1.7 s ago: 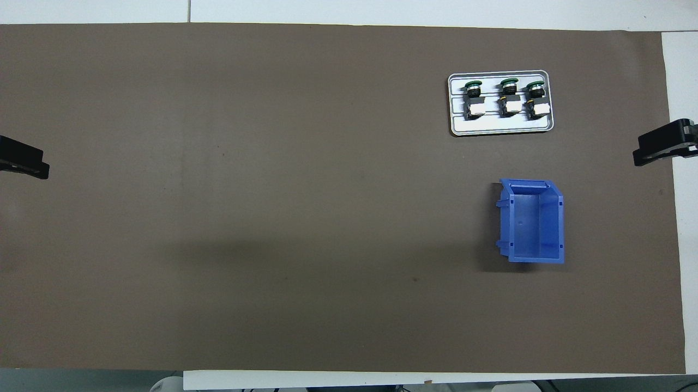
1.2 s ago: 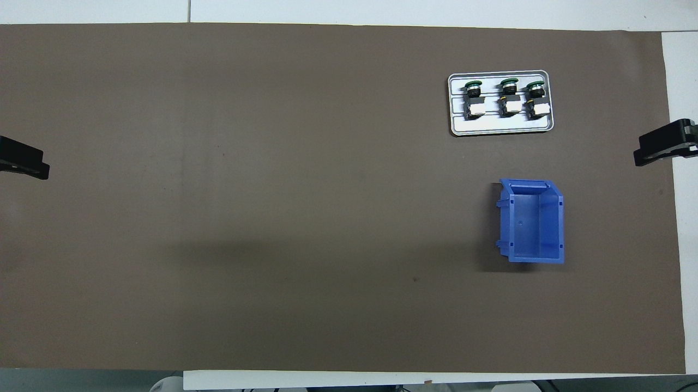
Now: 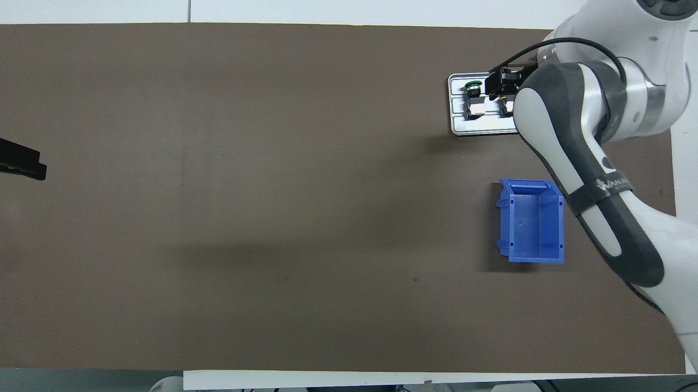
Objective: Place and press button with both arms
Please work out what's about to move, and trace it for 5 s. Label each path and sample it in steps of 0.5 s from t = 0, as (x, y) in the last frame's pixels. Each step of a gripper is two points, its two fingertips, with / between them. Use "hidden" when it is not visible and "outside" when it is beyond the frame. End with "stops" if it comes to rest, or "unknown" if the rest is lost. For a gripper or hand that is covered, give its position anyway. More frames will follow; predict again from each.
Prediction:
robot's right gripper: (534, 94)/(491, 95) (503, 90)/(465, 90) (491, 89)/(456, 90) (487, 97)/(456, 99) (480, 106)/(464, 107) (469, 118)/(451, 118) (397, 160)/(380, 152) (364, 184)/(356, 168) (364, 188)/(362, 171) (365, 191)/(363, 175) (364, 196)/(359, 164)

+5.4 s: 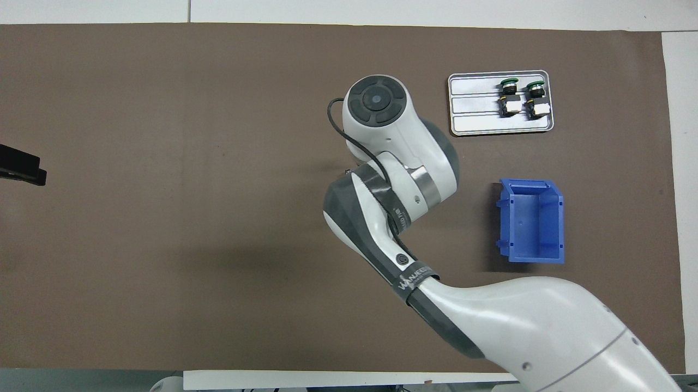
robot's left gripper: (36, 178)/outside (77, 174)/(12, 183) (160, 162)/(109, 193) (257, 153)/(226, 193) (321, 150)/(300, 187) (351, 150)/(338, 188) (368, 154)/(360, 191) (372, 159)/(366, 195) (371, 162)/(367, 191) (370, 166)/(366, 189) (369, 170)/(368, 183)
robot's right gripper: (383, 187)/(367, 149) (512, 161)/(469, 131) (665, 156)/(602, 149) outside/(634, 167) outside/(636, 172) (691, 169)/(628, 174) stops

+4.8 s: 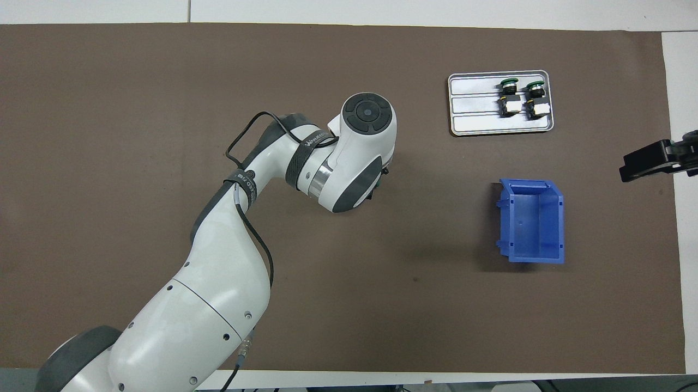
green push button: hidden hidden (357, 166) (336, 166) (322, 165) (316, 165) (308, 164) (305, 161) (312, 164) (320, 169) (327, 176)
robot's left gripper: (369, 169)/(367, 185) (371, 168)/(369, 181) (361, 155)/(359, 168) (335, 156)/(333, 170) (326, 158)/(323, 172) (319, 157)/(317, 171) (309, 154)/(309, 169) (304, 150)/(306, 164) (317, 154)/(319, 168) (322, 159)/(324, 173) (329, 166)/(331, 179)

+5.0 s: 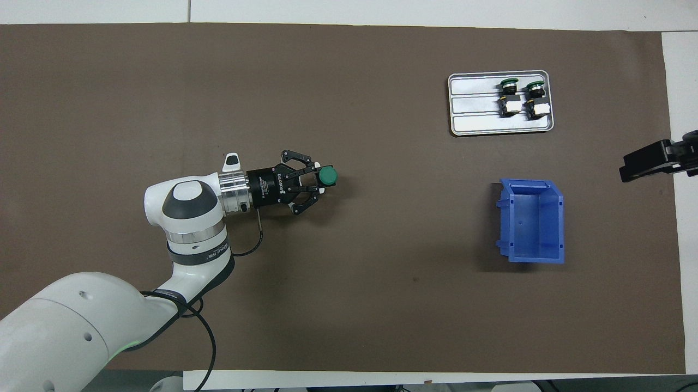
robot's left gripper: (329, 166)/(332, 180) (332, 168)/(334, 182) (334, 171)/(336, 185) (334, 171)/(336, 185) (333, 170)/(336, 187) (327, 163)/(333, 192) (320, 154)/(328, 192) (319, 156)/(327, 195) (321, 159)/(330, 199) (316, 157)/(325, 199) (294, 149)/(300, 193)

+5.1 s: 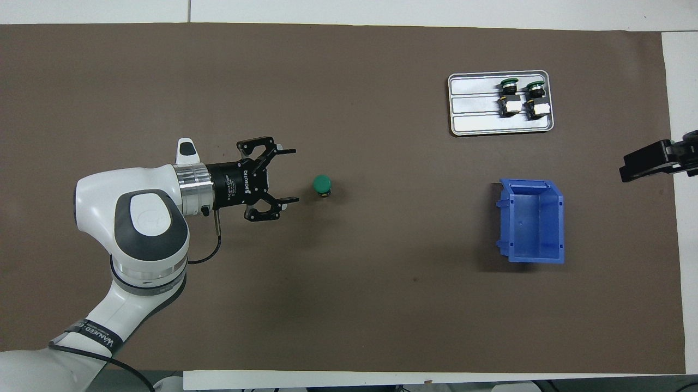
robot's left gripper: (291, 150)/(295, 194) (249, 148)/(239, 193) (250, 151)/(227, 190) (262, 157)/(226, 184) (273, 167)/(242, 181) (305, 169)/(296, 172) (315, 177)/(314, 177) stops

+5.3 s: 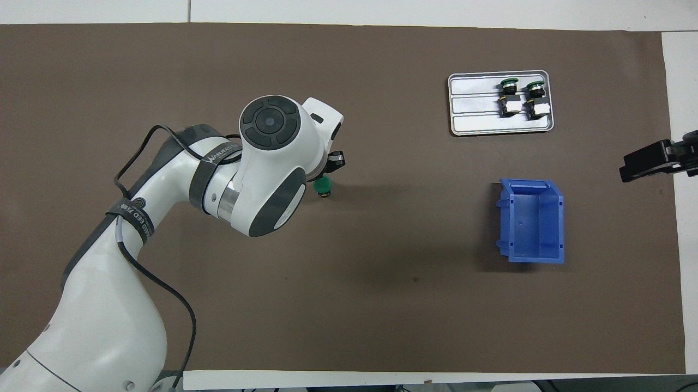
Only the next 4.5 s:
robot's left gripper: (318, 171)/(315, 172) (295, 146)/(262, 156) (220, 135)/(173, 147) (118, 143)/(66, 155) (55, 164)/outside (55, 174)/outside (53, 174)/outside (40, 174)/outside (45, 176)/outside (48, 177)/outside
robot's right gripper: (688, 169)/(626, 175) (688, 169)/(626, 175) (688, 169)/(626, 175) (685, 171)/(623, 177) (569, 162)/(511, 167) (371, 155)/(319, 150) (330, 164)/(287, 164) (336, 173)/(297, 180) (338, 181)/(306, 186) (329, 184)/(315, 186)

